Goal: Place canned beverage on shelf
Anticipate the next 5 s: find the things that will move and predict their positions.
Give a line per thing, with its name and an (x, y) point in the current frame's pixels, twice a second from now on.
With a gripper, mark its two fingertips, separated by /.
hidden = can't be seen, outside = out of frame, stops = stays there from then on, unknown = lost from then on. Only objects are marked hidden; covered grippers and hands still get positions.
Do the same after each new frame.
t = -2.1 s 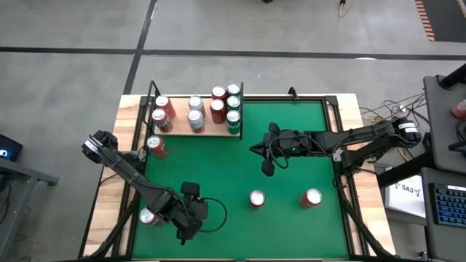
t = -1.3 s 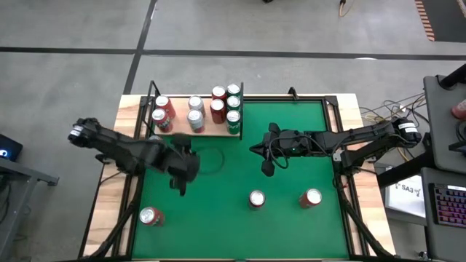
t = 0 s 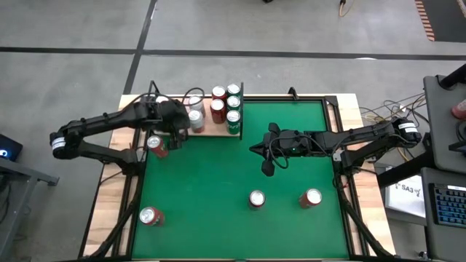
robot's left gripper: (182, 121)/(184, 134) (182, 119)/(183, 132) (182, 116)/(184, 129) (182, 116)/(184, 128) (182, 116)/(184, 129) (182, 115)/(184, 129) (181, 115)/(184, 129) (181, 115)/(184, 129) (181, 115)/(184, 129) (182, 113)/(185, 129) (181, 107)/(185, 123)

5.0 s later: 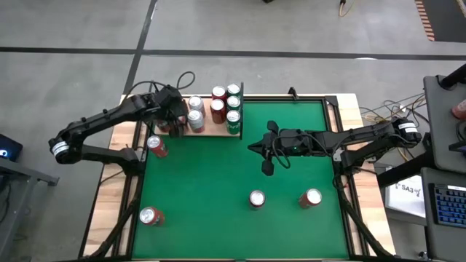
robot's left gripper: (181, 107)/(185, 123) (178, 119)/(179, 130) (174, 127)/(174, 127) (172, 122)/(172, 122) (176, 125)/(176, 125) (176, 110)/(176, 110) (177, 113)/(177, 113) (177, 111)/(177, 111) (176, 120)/(176, 120) (175, 116)/(175, 116) (177, 113)/(177, 113)

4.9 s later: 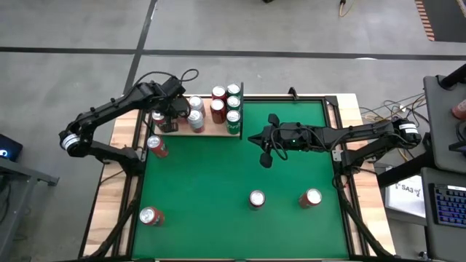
robot's left gripper: (177, 114)/(177, 114) (179, 102)/(179, 102) (180, 101)/(180, 101) (181, 102)/(181, 102) (182, 106)/(182, 106) (182, 109)/(182, 109) (183, 108)/(183, 108) (180, 110)/(180, 110) (178, 109)/(178, 109) (178, 117)/(178, 117) (178, 113)/(178, 113)

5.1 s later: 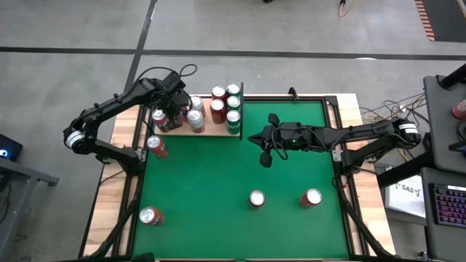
robot's left gripper: (178, 113)/(178, 113) (179, 110)/(179, 110) (180, 106)/(180, 106) (198, 127)/(198, 127) (204, 149)/(204, 149) (203, 146)/(203, 146) (202, 147)/(202, 147) (202, 147)/(202, 147) (202, 147)/(202, 147) (208, 162)/(208, 162) (221, 186)/(221, 186)
robot's right gripper: (247, 139)/(247, 139) (247, 139)/(247, 139) (247, 139)/(247, 139) (245, 138)/(245, 138) (239, 138)/(239, 138) (235, 160)/(235, 160) (251, 189)/(251, 189) (257, 198)/(257, 198) (257, 204)/(267, 194) (278, 201)/(282, 191) (266, 193)/(266, 193)

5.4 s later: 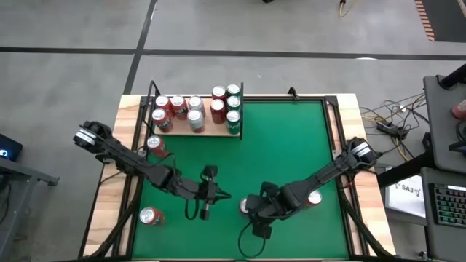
dark red soda can: (247, 207) (244, 209) (244, 209) (244, 209) (244, 209) (243, 208) (239, 201) (227, 185) (217, 150) (214, 133) (214, 130)
robot's left gripper: (231, 197)/(231, 197) (228, 199)/(228, 199) (219, 191)/(219, 191) (204, 177)/(204, 177) (199, 173)/(199, 173) (199, 173)/(199, 173) (200, 173)/(200, 173) (194, 166)/(194, 166) (190, 158)/(190, 158) (194, 147)/(194, 147) (194, 150)/(194, 150)
robot's right gripper: (256, 212)/(256, 212) (251, 216)/(251, 216) (251, 213)/(251, 213) (248, 216)/(249, 203) (247, 222)/(250, 202) (244, 221)/(246, 202) (240, 211)/(242, 196) (227, 197)/(228, 182) (215, 158)/(217, 143) (212, 137)/(214, 123) (214, 135)/(216, 121)

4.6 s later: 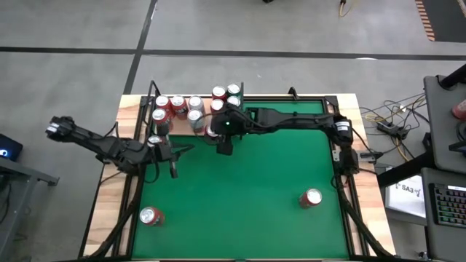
robot's left gripper: (194, 145)/(194, 145) (195, 151)/(195, 151) (203, 156)/(203, 156) (213, 149)/(213, 149) (219, 145)/(219, 145) (219, 146)/(219, 146) (221, 143)/(221, 143) (219, 138)/(219, 138) stops

